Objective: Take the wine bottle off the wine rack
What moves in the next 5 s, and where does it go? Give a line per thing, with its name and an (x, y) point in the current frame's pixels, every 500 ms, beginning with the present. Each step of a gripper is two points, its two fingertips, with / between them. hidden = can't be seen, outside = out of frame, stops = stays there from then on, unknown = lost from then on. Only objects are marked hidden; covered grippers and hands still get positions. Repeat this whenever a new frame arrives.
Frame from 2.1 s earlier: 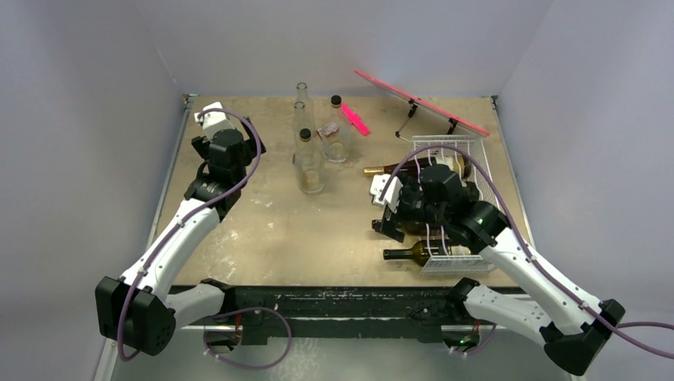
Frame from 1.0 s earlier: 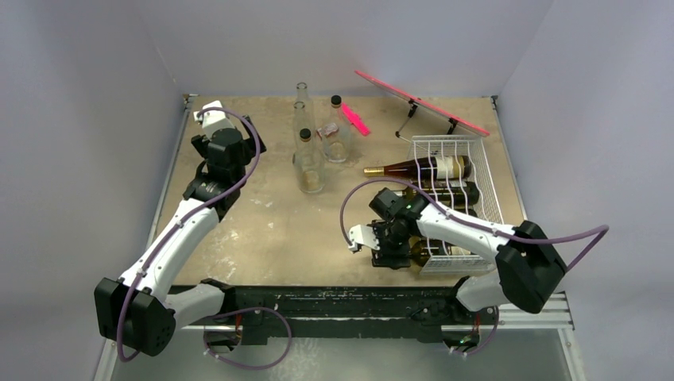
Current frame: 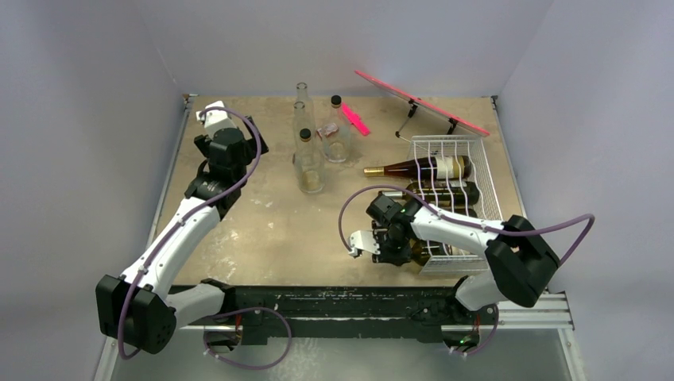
dark green wine bottle with black neck: (435, 252) (429, 252) (410, 251) (384, 250) (360, 242) (338, 232) (332, 209) (337, 186) (340, 171) (338, 159) (337, 157)
robot's right gripper: (396, 263)/(395, 255) (387, 266)/(385, 259) (368, 265)/(366, 258) (343, 266)/(341, 258) (319, 249)/(317, 239) (309, 237)/(307, 226) (304, 203)/(305, 193) (322, 167)/(326, 158) (330, 142)/(334, 135) (328, 136)/(332, 129) (324, 130)/(333, 115)

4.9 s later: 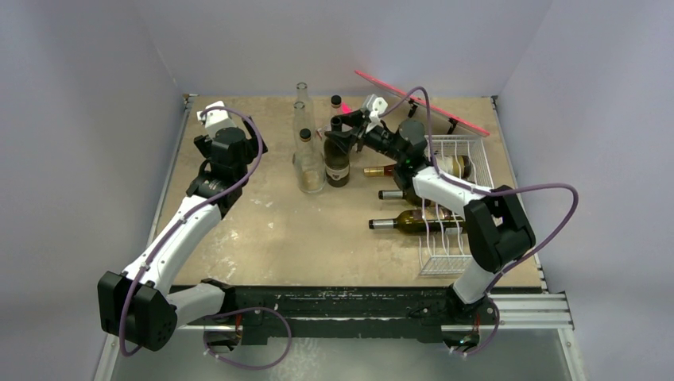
olive green wine bottle with silver neck: (423, 222) (423, 222) (423, 222) (423, 222) (423, 222) (423, 222) (423, 222) (423, 222) (404, 224) (378, 223) (346, 223)
robot's right gripper: (325, 132)/(333, 118) (326, 129)/(338, 107) (360, 150)/(384, 122) (380, 180)/(407, 161) (370, 208)/(386, 182) (377, 234)/(383, 206) (383, 232)/(386, 212) (386, 226)/(388, 214) (374, 231)/(375, 222) (341, 224)/(341, 215) (308, 218)/(310, 207)

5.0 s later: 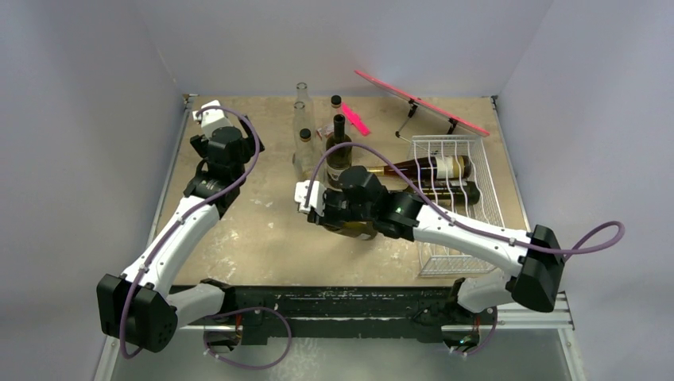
olive green wine bottle with silver neck: (347, 223) (305, 205) (293, 191) (295, 189) (296, 184) stops
green wine bottle with brown label: (433, 194) (433, 194) (433, 194) (433, 194) (433, 194) (433, 194) (433, 194) (433, 194) (433, 194) (431, 194) (409, 198)
robot's right gripper: (308, 217)/(309, 207) (277, 191)/(281, 181) (273, 173)/(278, 164) (278, 170)/(283, 162) (275, 174)/(292, 149) (318, 179)/(339, 144) (368, 223)/(377, 191) (387, 211)/(389, 183) (394, 196)/(396, 175) (393, 193)/(393, 186) (372, 202)/(372, 194)

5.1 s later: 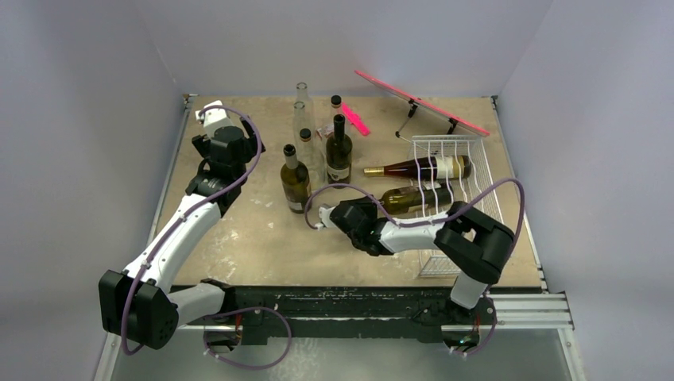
green wine bottle with brown label: (406, 199) (375, 206) (357, 211) (337, 190) (327, 185) (323, 179) stops
robot's right gripper: (368, 204)/(368, 196) (344, 213)/(345, 204) (326, 209)/(330, 199) (323, 178)/(328, 170) (316, 166)/(322, 158) (305, 155)/(315, 140) (313, 151)/(328, 127) (353, 183)/(370, 156) (373, 198)/(384, 172) (382, 189)/(388, 167) (388, 172)/(393, 152)

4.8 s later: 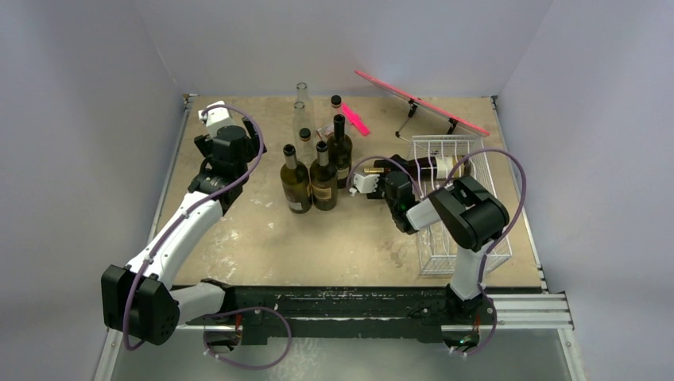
brown wine bottle with gold foil: (423, 168) (423, 170) (419, 174) (406, 184) (392, 193) (379, 201) (366, 207) (346, 217) (352, 203) (356, 189) (353, 184)
robot's right gripper: (389, 175)/(394, 155) (385, 171)/(386, 159) (382, 179)/(383, 169) (367, 194)/(368, 184) (354, 205)/(355, 194) (347, 216)/(346, 205) (334, 232)/(330, 222) (315, 241)/(314, 229) (327, 197)/(333, 185) (338, 169)/(346, 158) (337, 161)/(344, 151)

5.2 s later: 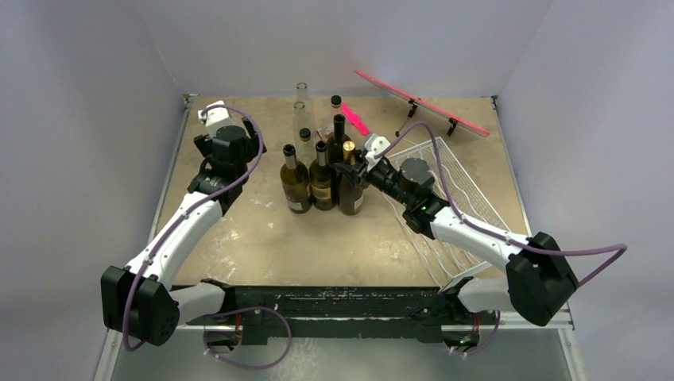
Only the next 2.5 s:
robot's left gripper: (222, 148)/(253, 136) (222, 148)/(253, 136) (220, 148)/(251, 136) (214, 141)/(247, 130) (191, 101)/(229, 91) (168, 108)/(208, 99)
robot's right gripper: (335, 161)/(343, 151) (340, 162)/(348, 153) (344, 152)/(362, 134) (373, 160)/(405, 132) (457, 125)/(503, 118) (504, 115)/(552, 120)

